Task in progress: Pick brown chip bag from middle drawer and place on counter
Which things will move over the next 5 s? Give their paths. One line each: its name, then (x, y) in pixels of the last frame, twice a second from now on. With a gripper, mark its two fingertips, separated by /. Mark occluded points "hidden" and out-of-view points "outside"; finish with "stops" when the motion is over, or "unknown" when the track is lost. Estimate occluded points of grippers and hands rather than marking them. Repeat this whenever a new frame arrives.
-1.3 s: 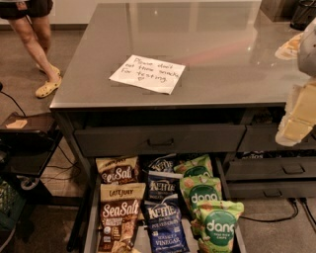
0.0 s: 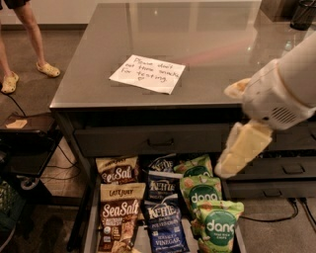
robot gripper with yellow fingers: (222, 174)/(226, 92) (181, 192)/(194, 116) (170, 201)/(185, 128) (171, 207)/(185, 138) (163, 213)/(176, 153) (147, 216)/(162, 161) (140, 218)/(156, 166) (136, 221)/(152, 168) (131, 223)/(146, 170) (128, 223)/(142, 171) (126, 221)/(141, 171)

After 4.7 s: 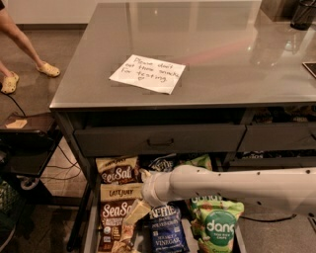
brown Sea Salt chip bag: (120, 220) (120, 220) (120, 220) (120, 220) (120, 220) (120, 221) (120, 222) (119, 224) (118, 225) (118, 218) (122, 204)
robot gripper with yellow fingers: (127, 223)/(141, 171) (126, 220)/(140, 171) (125, 218)/(138, 170) (126, 218)/(139, 171) (125, 219)/(138, 173) (126, 219)/(137, 178) (129, 215)/(137, 187) (130, 210)/(133, 196) (127, 209)/(128, 203) (125, 202)/(125, 197) (126, 189)/(127, 183)

